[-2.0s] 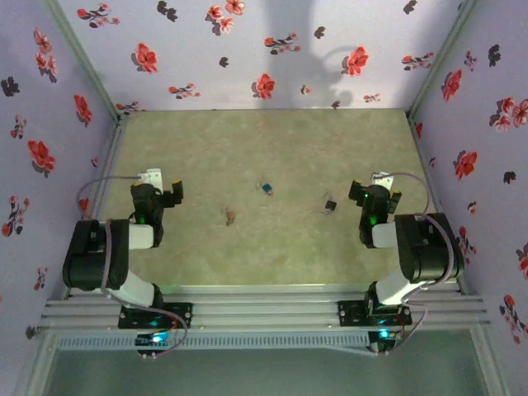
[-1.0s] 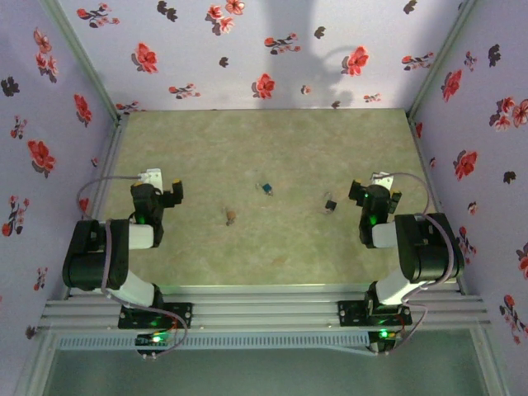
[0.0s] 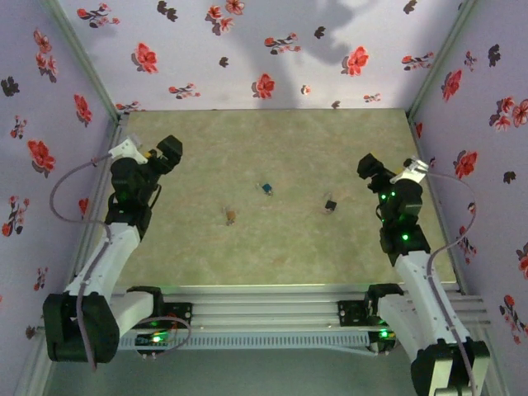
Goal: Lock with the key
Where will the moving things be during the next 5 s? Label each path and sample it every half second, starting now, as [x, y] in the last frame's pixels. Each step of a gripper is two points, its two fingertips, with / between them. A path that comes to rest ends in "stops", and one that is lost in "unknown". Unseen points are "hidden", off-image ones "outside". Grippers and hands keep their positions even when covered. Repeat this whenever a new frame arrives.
robot's left gripper: [155, 150]/[174, 136] [164, 152]/[187, 137] [174, 169]/[203, 161] [174, 172]/[203, 164] [175, 174]/[205, 165] stops
robot's right gripper: [372, 155]/[396, 170] [349, 165]/[377, 177] [346, 175]/[376, 185] [335, 189]/[363, 196] [326, 202]/[349, 209] [324, 204]/[343, 210] [322, 202]/[340, 207] stops

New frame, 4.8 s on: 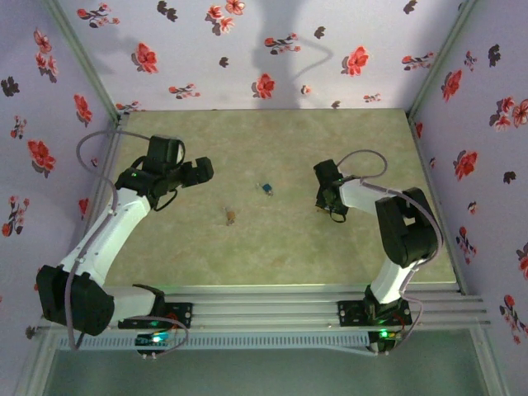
black padlock: hidden hidden hidden hidden hidden hidden [282, 210] [276, 212] stops
silver keys on ring: [328, 211] [328, 211] [328, 211] [323, 213] [309, 216] [298, 219] [288, 225] [283, 229] stops
robot's left gripper: [177, 176]/[206, 168] [177, 176]/[206, 168] [174, 177]/[203, 169] [171, 184]/[199, 171] [173, 205]/[198, 189] [194, 206]/[218, 190] [215, 207]/[239, 194] [235, 205]/[256, 192] [251, 206]/[268, 196] [262, 205]/[272, 198] [265, 203]/[272, 199]
robot's right gripper: [326, 202]/[337, 206] [327, 202]/[336, 205] [327, 203]/[335, 205] [323, 204]/[330, 206] [311, 205]/[318, 206] [297, 206]/[305, 207] [283, 212]/[291, 211] [277, 214]/[284, 213] [274, 217]/[281, 216] stops

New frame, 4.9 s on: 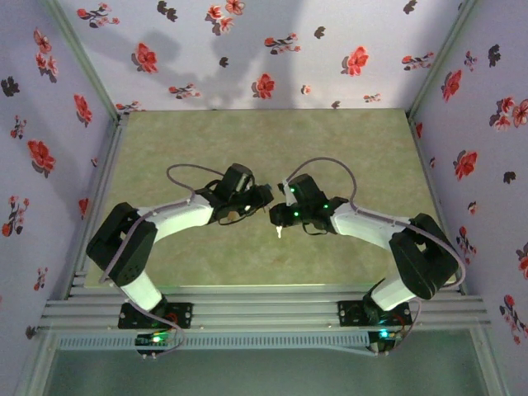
black padlock: [271, 213] [271, 213] [271, 213] [271, 214] [269, 215] [266, 216] [264, 217] [262, 218] [259, 220] [257, 223] [255, 225]
silver keys on ring: [279, 229] [279, 228] [280, 227] [279, 227] [276, 228] [270, 230] [267, 232] [264, 234] [263, 236] stops
robot's left gripper: [265, 203]/[272, 198] [266, 206]/[271, 203] [267, 205]/[270, 203] [268, 205]/[269, 204] [265, 206]/[266, 205] [261, 206]/[262, 206] [260, 206]/[260, 205] [259, 205]/[259, 204] [257, 207]/[258, 206] [252, 209]/[252, 208] [251, 208]/[252, 208]
robot's right gripper: [272, 216]/[278, 214] [272, 215]/[278, 214] [272, 216]/[278, 215] [272, 217]/[278, 215] [269, 217]/[277, 216] [266, 218]/[276, 216] [261, 222]/[270, 219] [262, 224]/[267, 222] [263, 224]/[264, 224] [259, 228]/[260, 227] [258, 230]/[258, 229]

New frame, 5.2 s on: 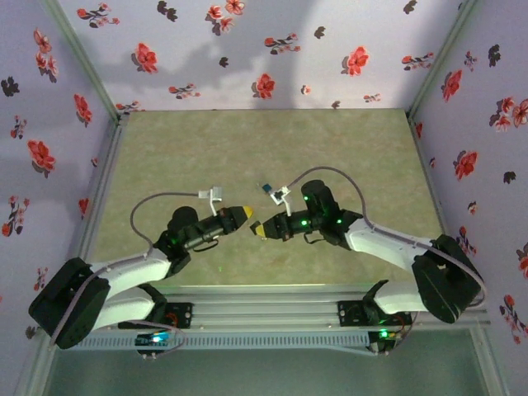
black padlock: [255, 226] [255, 229] [257, 231] [260, 234] [263, 236] [264, 236] [264, 234] [262, 232] [260, 230] stops
silver keys on ring: [262, 238] [262, 243] [265, 244] [268, 248] [270, 249] [273, 248] [273, 247] [270, 245] [268, 243] stops
robot's left gripper: [251, 209]/[252, 209] [252, 212]/[252, 212] [256, 215]/[256, 215] [260, 218]/[261, 218] [263, 221]/[263, 221] [266, 222]/[266, 222] [268, 222]/[268, 222] [267, 221]/[267, 221] [265, 222]/[265, 225] [244, 210]/[245, 214] [248, 214]/[250, 216]
robot's right gripper: [258, 230]/[259, 230] [259, 234]/[259, 233] [262, 237]/[262, 237] [264, 239]/[264, 239] [267, 241]/[267, 241] [269, 241]/[269, 240] [271, 238]/[271, 238] [271, 237]/[271, 237] [265, 235]/[265, 234] [262, 233]/[262, 233] [261, 235]/[261, 234]

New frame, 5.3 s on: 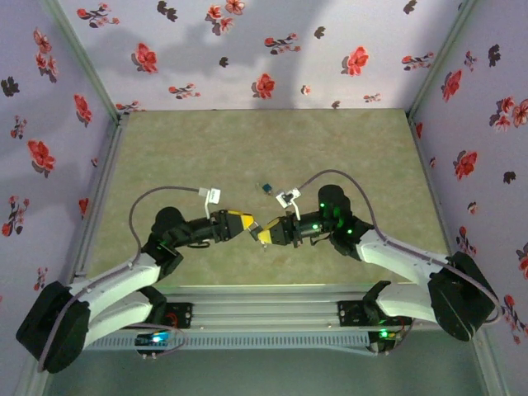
black padlock: [255, 230] [255, 231] [254, 231] [254, 232] [254, 230] [252, 221] [251, 214] [252, 210] stops
silver keys on ring: [264, 243] [263, 243] [262, 243] [262, 244] [262, 242] [261, 234] [261, 225] [262, 220] [262, 216] stops
robot's left gripper: [252, 217]/[254, 219] [257, 221]/[257, 223] [256, 221]/[257, 222] [256, 222]/[257, 222] [256, 219]/[256, 220] [250, 211]/[250, 211] [249, 204]/[249, 204] [249, 199]/[249, 199] stops
robot's right gripper: [260, 236]/[260, 235] [260, 236]/[260, 235] [259, 236]/[259, 235] [259, 236]/[259, 236] [259, 236]/[259, 235] [260, 236]/[262, 229] [265, 225]/[270, 219] [274, 210]/[279, 208] [269, 207]/[273, 208] [264, 212]/[267, 213] [260, 215]/[262, 216]

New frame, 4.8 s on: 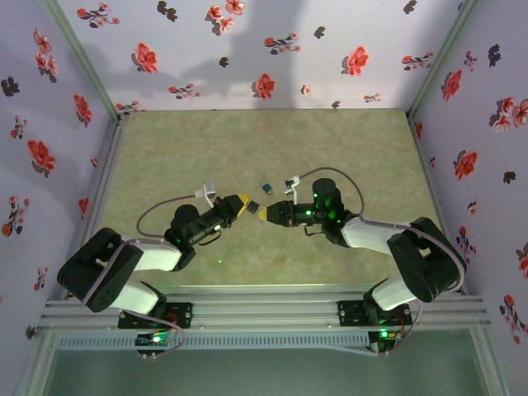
black padlock: [251, 206] [251, 206] [251, 206] [250, 205] [250, 204] [249, 204] [248, 202] [245, 200] [239, 197] [234, 194] [234, 196]
robot's left gripper: [248, 198]/[248, 197] [248, 197]/[248, 197] [248, 197]/[248, 197] [248, 197]/[248, 197] [247, 196]/[247, 195] [246, 194]/[246, 194] [244, 193]/[244, 193] [243, 193]/[243, 192] [239, 192]/[239, 192] [229, 186]/[229, 185] [231, 191]/[231, 190]
robot's right gripper: [260, 215]/[263, 216] [260, 215]/[262, 215] [260, 213]/[262, 214] [260, 210]/[261, 211] [260, 209]/[260, 209] [260, 209]/[260, 209] [260, 207]/[260, 207] [259, 207]/[259, 207] [259, 208]/[259, 208] [260, 211]/[260, 211] [269, 205]/[269, 205]

